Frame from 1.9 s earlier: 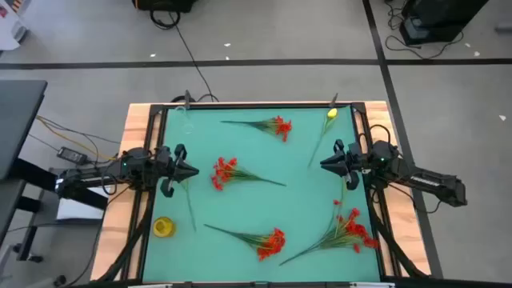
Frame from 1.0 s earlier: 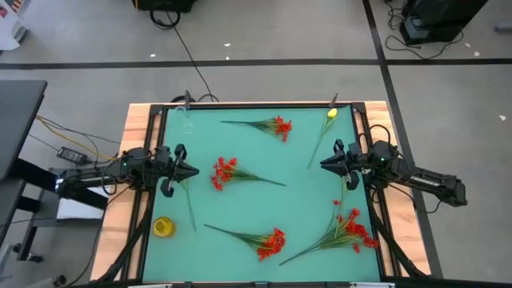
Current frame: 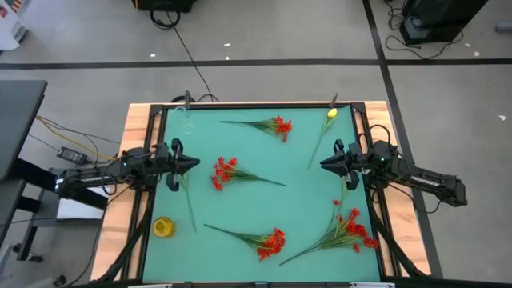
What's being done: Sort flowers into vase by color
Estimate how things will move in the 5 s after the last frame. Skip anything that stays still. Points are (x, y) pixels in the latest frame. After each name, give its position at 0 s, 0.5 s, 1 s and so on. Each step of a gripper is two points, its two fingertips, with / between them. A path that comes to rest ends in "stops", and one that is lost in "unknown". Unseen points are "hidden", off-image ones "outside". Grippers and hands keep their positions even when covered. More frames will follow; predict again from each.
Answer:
small red flower bunch: (265, 126) (265, 126) (265, 126) (265, 126) (265, 126) (265, 126) (266, 126) (270, 136) (266, 142) stops
robot's left gripper: (199, 161)/(199, 162) (195, 154)/(194, 155) (185, 145)/(185, 145) (197, 142)/(197, 142) (206, 156)/(206, 157) (206, 155)/(206, 155) (209, 148)/(210, 150) (214, 146)/(216, 149) (223, 131)/(225, 142) (242, 123)/(242, 136) (244, 128)/(244, 134)
robot's right gripper: (321, 166)/(320, 163) (325, 138)/(326, 135) (318, 141)/(318, 142) (298, 131)/(299, 132) (266, 130)/(268, 130) (266, 124)/(270, 117) (273, 127)/(275, 119) (277, 135)/(277, 135) (272, 143)/(273, 143) (271, 145)/(271, 145) (271, 148)/(271, 147)

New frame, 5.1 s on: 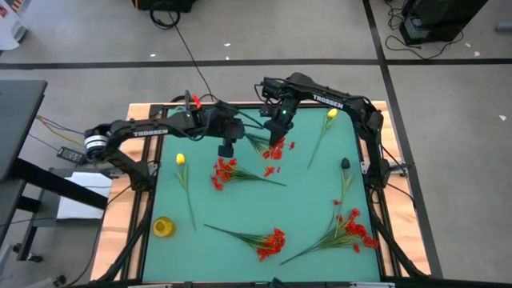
small red flower bunch: (266, 146) (262, 122) (229, 70) (173, 65) (157, 74) (161, 78) (167, 95) (169, 102) (170, 103) (167, 109) (167, 109)
robot's left gripper: (244, 131)/(244, 134) (240, 126)/(240, 126) (216, 96)/(216, 96) (178, 89)/(178, 89) (169, 92)/(169, 92) (170, 96)/(171, 96) (167, 97)/(177, 98) (153, 94)/(166, 98) (153, 78)/(168, 85) (176, 75)/(188, 86) (191, 78)/(198, 92)
robot's right gripper: (270, 148)/(271, 148) (269, 130)/(272, 128) (292, 91)/(297, 87) (293, 91)/(299, 86) (280, 101)/(285, 98) (279, 103)/(284, 99) (281, 106)/(287, 102) (299, 135)/(307, 131) (272, 153)/(277, 147) (278, 170)/(285, 168) (295, 222)/(306, 223)

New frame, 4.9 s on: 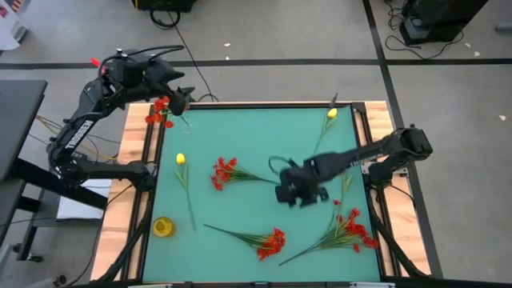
large red flower bunch: (338, 237) (338, 237) (338, 237) (339, 238) (339, 242) (338, 250) (326, 248) (288, 214) (284, 211) (289, 201) (280, 168)
robot's left gripper: (185, 75)/(194, 89) (202, 83)/(207, 98) (200, 73)/(205, 90) (214, 91)/(217, 109) (216, 112)/(219, 130) (220, 119)/(223, 132) (221, 119)/(224, 131) (238, 141)/(235, 155) (264, 165)/(257, 176) (265, 168)/(264, 169) (251, 152)/(251, 152)
robot's right gripper: (291, 211)/(301, 211) (319, 243)/(331, 245) (327, 254)/(334, 247) (327, 243)/(325, 232) (327, 243)/(325, 233) (329, 242)/(329, 242) (316, 235)/(316, 235) (275, 197)/(276, 197) (275, 192)/(275, 192) (274, 191)/(274, 192) (272, 181)/(269, 177)

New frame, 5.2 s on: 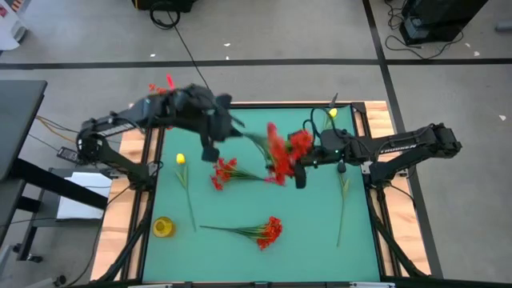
large red flower bunch: (274, 150) (244, 79) (254, 81) (264, 83) (257, 85) (239, 88) (215, 85) (203, 83) (206, 80) (221, 54) (227, 43)
robot's left gripper: (241, 133)/(241, 134) (221, 99)/(221, 99) (233, 95)/(233, 96) (250, 113)/(250, 114) (251, 113)/(251, 114) (214, 108)/(218, 115) (177, 91)/(185, 97) (167, 93)/(176, 99) (167, 94)/(176, 99) (185, 85)/(193, 92) (213, 71)/(218, 79)
robot's right gripper: (265, 164)/(265, 156) (279, 106)/(284, 96) (269, 116)/(273, 109) (258, 113)/(258, 104) (244, 105)/(244, 101) (228, 108)/(228, 107) (205, 102)/(206, 101) (190, 94)/(190, 93) (191, 89)/(191, 88) (206, 75)/(206, 74) (213, 69)/(213, 67)

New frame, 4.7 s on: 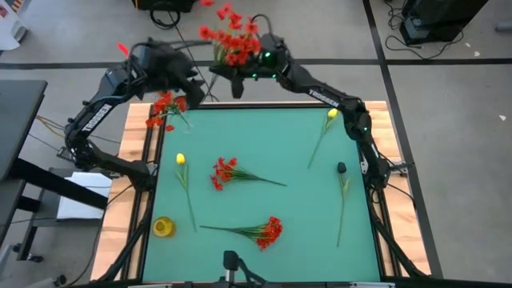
large red flower bunch: (227, 45) (226, 42) (220, 34) (201, 22) (206, 31) (201, 38) (176, 32) (151, 25) (138, 26) (151, 40) (166, 48)
robot's left gripper: (199, 73)/(205, 81) (222, 72)/(226, 80) (219, 71)/(219, 71) (190, 51)/(190, 51) (207, 62)/(207, 62) (192, 71)/(192, 71) (181, 74)/(181, 74) (169, 50)/(169, 50) (154, 60)/(154, 60) (170, 68)/(170, 68) (177, 79)/(177, 79)
robot's right gripper: (211, 68)/(211, 67) (214, 69)/(214, 68) (220, 63)/(220, 60) (228, 54)/(228, 48) (225, 60)/(226, 53) (226, 66)/(227, 60) (226, 66)/(228, 59) (226, 64)/(228, 58) (225, 67)/(227, 60) stops

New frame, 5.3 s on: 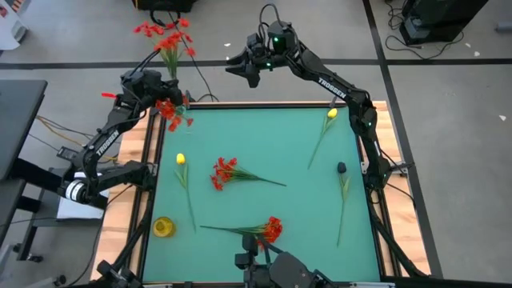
large red flower bunch: (168, 50) (190, 65) (186, 75) (182, 79) stops
robot's left gripper: (177, 80)/(178, 81) (175, 78)/(181, 81) (171, 76)/(177, 79) (165, 68)/(173, 73) (167, 73)/(177, 82) (198, 90)/(203, 100) (218, 102)/(223, 112) (229, 105)/(235, 114) (228, 103)/(235, 113) (229, 104)/(236, 113) (227, 108)/(234, 117)
robot's right gripper: (226, 70)/(227, 63) (226, 71)/(227, 64) (227, 73)/(229, 67) (232, 84)/(236, 79) (270, 109)/(277, 105) (291, 124)/(299, 119) (301, 131)/(311, 130) (319, 130)/(326, 132) (323, 127)/(329, 128) (320, 131)/(325, 132) (312, 127)/(313, 127)

